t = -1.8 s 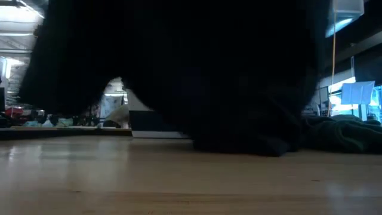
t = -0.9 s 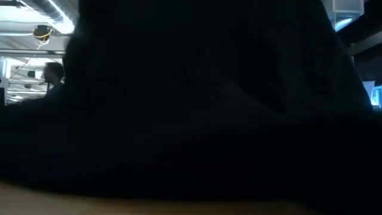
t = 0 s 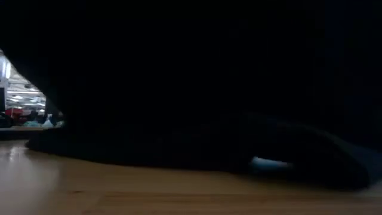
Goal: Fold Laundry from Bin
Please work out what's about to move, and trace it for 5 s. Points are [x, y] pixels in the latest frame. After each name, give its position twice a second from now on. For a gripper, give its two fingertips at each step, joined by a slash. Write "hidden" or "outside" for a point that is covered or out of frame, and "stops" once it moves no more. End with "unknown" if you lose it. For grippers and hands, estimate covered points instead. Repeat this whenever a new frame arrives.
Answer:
black garment: [203, 87] [191, 107] [191, 107] [191, 107] [191, 107] [191, 107] [191, 119] [191, 124] stops
robot's left gripper: outside outside [101, 51]/[101, 51] [111, 87]/[111, 87] [124, 68]/[125, 66] [99, 130]/[97, 128] [69, 145]/[71, 148] [65, 110]/[64, 111] [95, 124]/[94, 123] [91, 137]/[90, 137] [93, 135]/[92, 135]
robot's right gripper: outside outside [275, 43]/[276, 43] [268, 87]/[269, 87] [264, 78]/[268, 73] [248, 95]/[249, 96] [226, 140]/[231, 136] [191, 90]/[194, 95] [272, 93]/[274, 89] [277, 113]/[283, 110] [264, 91]/[265, 89]

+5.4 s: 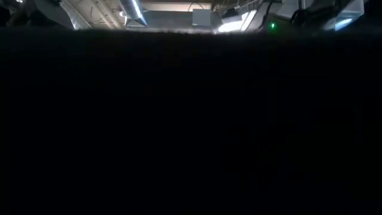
black garment: [191, 122] [191, 122] [191, 122] [191, 122] [191, 122] [191, 122] [191, 119] [191, 113] [191, 107] stops
robot's left gripper: [94, 134]/[93, 135] [94, 133]/[93, 134] [95, 132]/[94, 133] [95, 132]/[94, 133] [91, 122]/[89, 122] [43, 112]/[44, 113] outside outside [17, 93]/[14, 92] outside outside
robot's right gripper: [268, 114]/[270, 113] [257, 123]/[259, 123] [261, 116]/[261, 116] [271, 95]/[272, 94] [260, 79]/[264, 76] [255, 56]/[257, 57] [298, 134]/[291, 133] [326, 144]/[314, 141] [264, 94]/[262, 92] [243, 112]/[244, 109] [239, 120]/[241, 115]

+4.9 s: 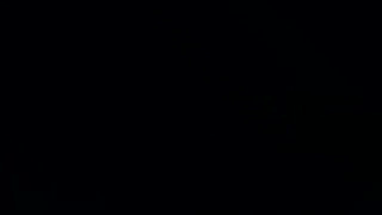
robot's left gripper: outside [25, 111]/[17, 114] [28, 124]/[23, 128] [15, 137]/[12, 142] [12, 132]/[12, 133] [32, 97]/[32, 97] [66, 70]/[66, 70] [120, 88]/[120, 88] [112, 80]/[112, 78] [70, 103]/[71, 102] [82, 124]/[84, 125]
robot's right gripper: [240, 121]/[241, 117] [236, 117]/[238, 113] [235, 115]/[237, 111] stops

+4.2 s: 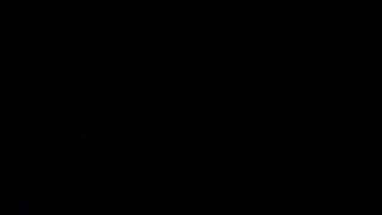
robot's left gripper: [90, 80]/[91, 79] [72, 116]/[74, 116] [85, 128]/[86, 128] [110, 96]/[110, 93] [69, 110]/[69, 109] [70, 118]/[67, 117] [70, 119]/[63, 118] [57, 116]/[56, 116] [113, 44]/[113, 43] [150, 95]/[150, 95] [128, 86]/[125, 84]

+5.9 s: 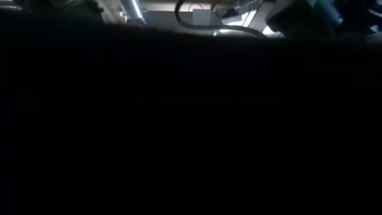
black garment: [191, 122] [191, 116] [191, 109] stops
robot's left gripper: [49, 150]/[46, 152] [6, 127]/[2, 127] [69, 112]/[67, 111] [124, 83]/[122, 78] [17, 128]/[6, 126] [102, 86]/[96, 82] [117, 95]/[112, 91] [72, 104]/[56, 107] [116, 83]/[114, 83] [163, 83]/[163, 84] [109, 84]/[103, 82]
robot's right gripper: [244, 155]/[243, 149] [240, 124]/[238, 121] [211, 103]/[214, 102] stops

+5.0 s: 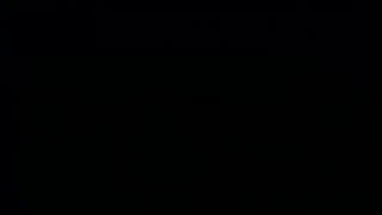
robot's left gripper: [109, 84]/[103, 82] [50, 141]/[44, 142] outside [81, 55]/[74, 50] [76, 156]/[71, 158] [80, 150]/[72, 152] [82, 148]/[75, 150] [87, 145]/[81, 147] [93, 144]/[88, 146] [98, 140]/[93, 142] [97, 140]/[93, 142]
robot's right gripper: [211, 102]/[214, 101] [222, 119]/[225, 116] [264, 158]/[263, 155] [221, 98]/[225, 97] [262, 151]/[260, 147] [267, 75]/[264, 74] [284, 104]/[282, 100] [282, 123]/[280, 120] [273, 114]/[273, 114] [276, 96]/[276, 96] [245, 85]/[245, 86]

